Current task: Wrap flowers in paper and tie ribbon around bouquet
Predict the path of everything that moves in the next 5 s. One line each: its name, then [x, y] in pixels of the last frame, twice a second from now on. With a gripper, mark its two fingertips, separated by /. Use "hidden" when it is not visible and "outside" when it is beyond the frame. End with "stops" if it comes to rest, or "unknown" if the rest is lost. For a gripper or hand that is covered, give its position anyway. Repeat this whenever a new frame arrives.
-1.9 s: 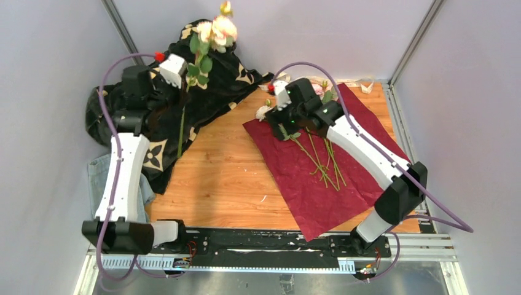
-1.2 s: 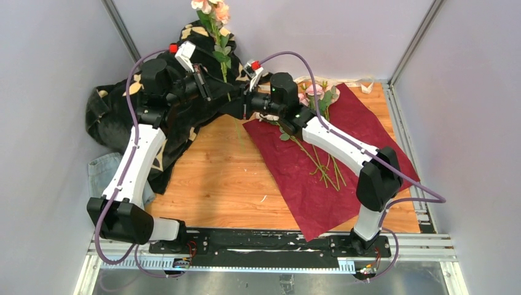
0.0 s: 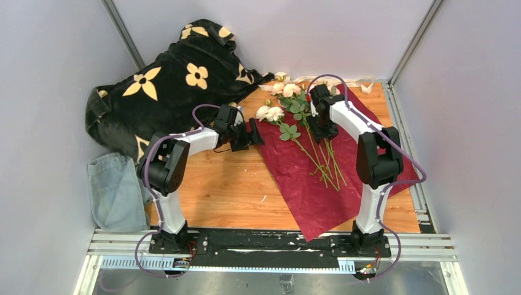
dark red wrapping paper: [327, 160] [327, 160] [326, 161] [317, 165] [310, 167] [309, 168] [307, 168] [305, 168] [302, 168] stops
peach rose stem: [304, 122] [303, 122] [299, 125] [287, 129] [279, 131] [277, 131] [275, 132] [275, 133] [276, 133] [273, 134] [269, 134]
white rose stem: [293, 140] [293, 140] [290, 142] [278, 145] [270, 147] [268, 146] [271, 145] [277, 142] [283, 138] [283, 137] [278, 138]
pink rose stem: [322, 129] [322, 129] [318, 131] [307, 134] [300, 136] [298, 136] [297, 137] [296, 138] [296, 139] [293, 140] [287, 143]
pale pink rose stem: [329, 129] [329, 129] [325, 131] [315, 134] [308, 136] [306, 136] [305, 137] [304, 138] [303, 140] [300, 141] [296, 143]
robot's left gripper: [248, 148]/[264, 143] [261, 145]/[264, 144] [262, 147]/[262, 147] [244, 152]/[244, 152] [240, 154]/[240, 154] [240, 154]/[240, 154] [238, 153]/[238, 153] [237, 153]/[237, 153] [234, 150]/[234, 150] stops
robot's right gripper: [319, 143]/[329, 140] [319, 147]/[336, 142] [308, 152]/[321, 148] [272, 141]/[281, 136] [262, 139]/[269, 134] [254, 136]/[261, 132] [264, 129]/[264, 129] [284, 115]/[284, 115] [285, 120]/[301, 116] [307, 158]/[312, 157] [293, 161]/[298, 160]

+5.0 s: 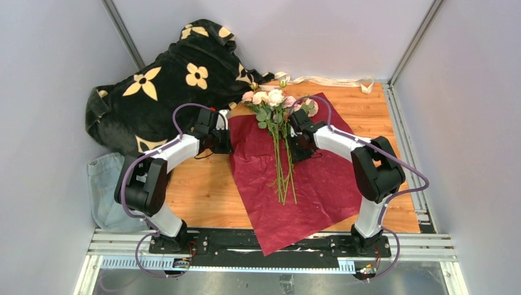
robot's right gripper: [294, 161]/[298, 160] [275, 196]/[280, 181] [298, 249]/[286, 235] [286, 243]/[275, 231] [286, 238]/[276, 225] [294, 225]/[286, 212] [279, 246]/[271, 231] [275, 252]/[265, 234] [274, 249]/[266, 235] [271, 239]/[269, 235] [273, 225]/[273, 225]

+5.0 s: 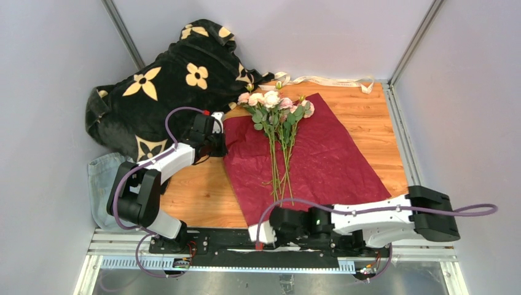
dark red wrapping paper: [299, 166] [299, 158] [300, 152] [302, 149] stops
pale pink rose stem: [293, 144] [293, 142] [293, 139] [294, 137] stops
robot's left gripper: [227, 151]/[227, 151] [213, 129]/[230, 134] [248, 160]/[257, 173] [260, 173]/[265, 184] [269, 180]/[271, 188] [271, 177]/[271, 177] [266, 178]/[266, 178] [260, 174]/[265, 180] [273, 171]/[274, 174] [264, 170]/[265, 173] [263, 173]/[266, 177]
robot's right gripper: [273, 226]/[273, 226] [282, 179]/[282, 179] [287, 164]/[287, 164] [294, 159]/[294, 159] [297, 158]/[297, 158] [308, 154]/[314, 150] [300, 177]/[301, 176] [304, 188]/[304, 188] [303, 187]/[303, 187] [304, 187]/[304, 187] [296, 175]/[296, 175]

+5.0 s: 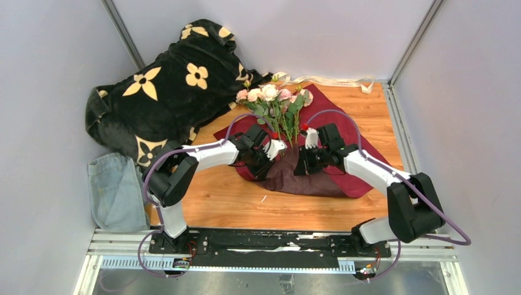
robot's left gripper: [263, 173]/[266, 177] [263, 172]/[265, 177] [264, 178]/[265, 183] [242, 175]/[245, 181] [274, 168]/[276, 174] stops
robot's right gripper: [294, 173]/[295, 173] [288, 166]/[288, 166] [288, 166]/[288, 166] [288, 166]/[288, 166] [288, 166]/[288, 166] [290, 169]/[290, 169] [300, 176]/[300, 176] [330, 197]/[330, 197] [314, 179]/[314, 179] [330, 191]/[330, 191] [344, 185]/[348, 187]

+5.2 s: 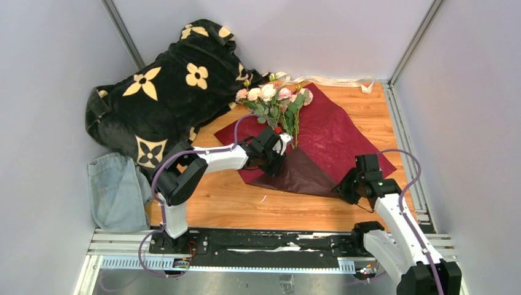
dark red wrapping paper: [304, 144] [304, 144] [304, 144] [302, 143] [303, 141] [302, 138] [296, 136] [285, 133] [282, 133] stops
robot's left gripper: [275, 170]/[279, 173] [275, 170]/[278, 173] [274, 170]/[278, 173] [274, 170]/[278, 173] [272, 170]/[276, 173] [290, 159]/[293, 164] [298, 164]/[302, 167] [293, 157]/[300, 163] [270, 127]/[280, 131] [250, 121]/[263, 121] [275, 137]/[280, 135]
robot's right gripper: [333, 191]/[338, 195] [323, 196]/[330, 205] [325, 189]/[330, 197] [330, 191]/[330, 191] [330, 180]/[330, 180] [333, 179]/[333, 179] [324, 172]/[324, 172] [299, 170]/[299, 170] [294, 174]/[294, 174] stops

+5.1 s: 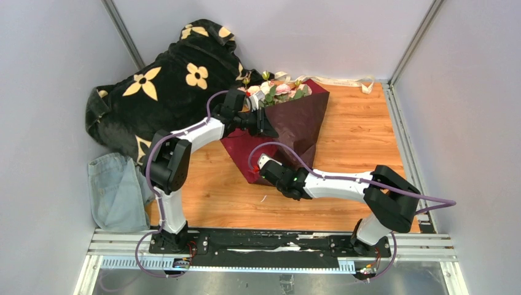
robot's left gripper: [277, 135]/[278, 135] [258, 143]/[258, 143] [256, 147]/[256, 147] [256, 146]/[256, 146] [255, 146]/[255, 146] [252, 148]/[252, 148] stops
robot's right gripper: [293, 175]/[293, 175] [288, 183]/[291, 178] [282, 159]/[283, 158] [306, 183]/[306, 183] [289, 166]/[289, 166] [280, 186]/[280, 186] [290, 175]/[290, 175] [295, 138]/[295, 138] [308, 106]/[308, 106] [313, 117]/[322, 121] [301, 139]/[301, 139]

